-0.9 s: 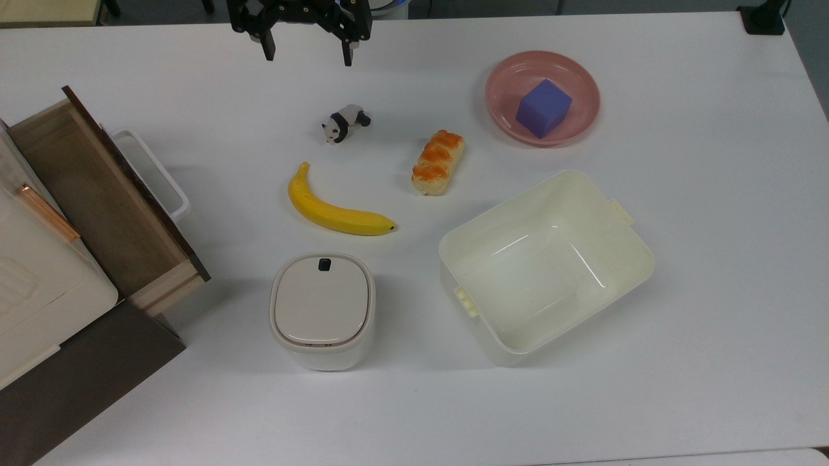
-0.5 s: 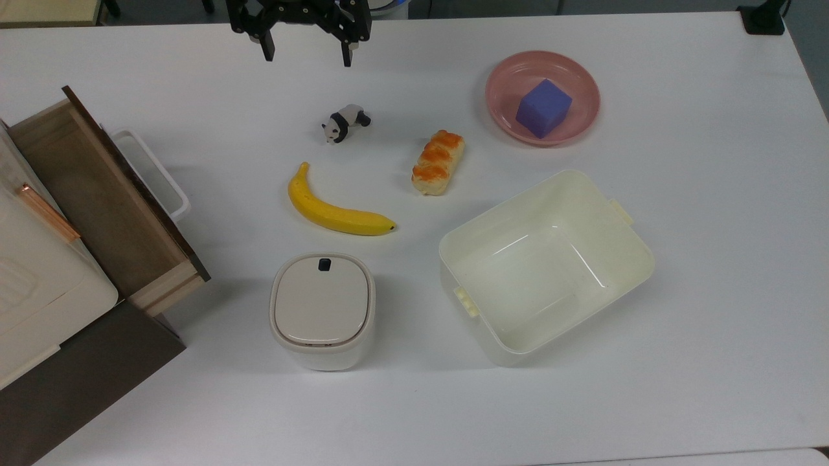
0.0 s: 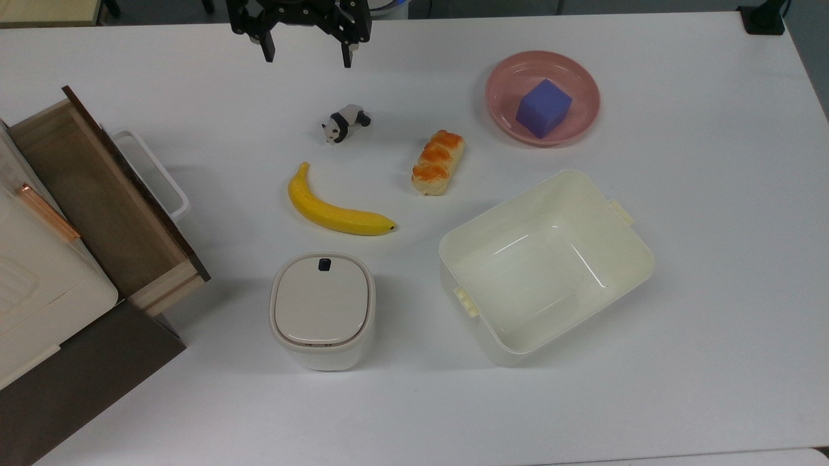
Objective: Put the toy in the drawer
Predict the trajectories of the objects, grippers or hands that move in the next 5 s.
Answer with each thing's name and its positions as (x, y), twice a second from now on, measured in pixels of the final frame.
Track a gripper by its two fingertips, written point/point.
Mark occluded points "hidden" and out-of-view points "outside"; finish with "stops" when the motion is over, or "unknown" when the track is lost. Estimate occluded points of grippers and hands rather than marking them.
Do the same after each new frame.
small panda toy: (345, 124) (345, 124) (345, 124) (345, 124) (345, 124) (345, 124) (345, 124) (345, 125) (347, 125) (331, 121) (262, 119)
gripper: (273, 57)/(344, 61) (275, 57)/(346, 62) (276, 57)/(347, 62) (270, 55)/(340, 60) (285, 48)/(348, 52) (298, 66)/(356, 73) (306, 80)/(359, 91) (317, 112)/(361, 128) (336, 124)/(357, 131) (325, 122)/(347, 129) (243, 117)/(272, 123)

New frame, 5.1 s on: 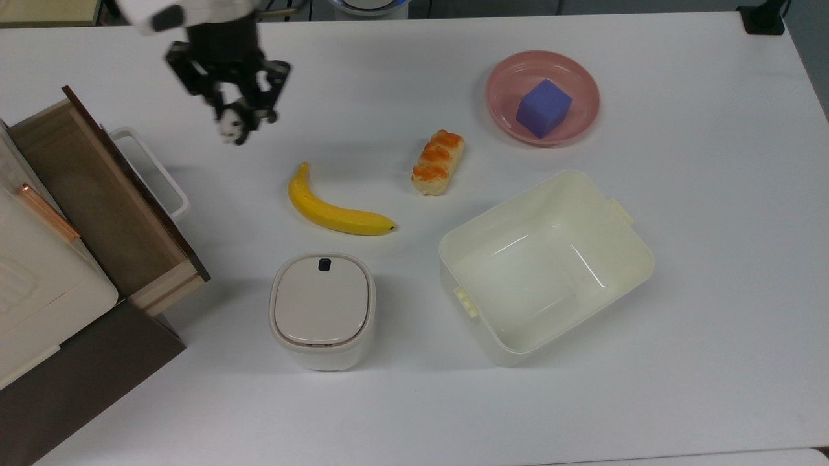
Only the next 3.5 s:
small panda toy: (244, 119) (169, 144) (119, 161) (90, 177) (92, 198) stops
gripper: (222, 120)/(252, 126) (140, 148)/(173, 152) (93, 164)/(128, 164) (66, 174)/(106, 173) (50, 171)/(131, 169) (127, 186)/(205, 186) (222, 148)/(295, 150) (279, 92)/(351, 99)

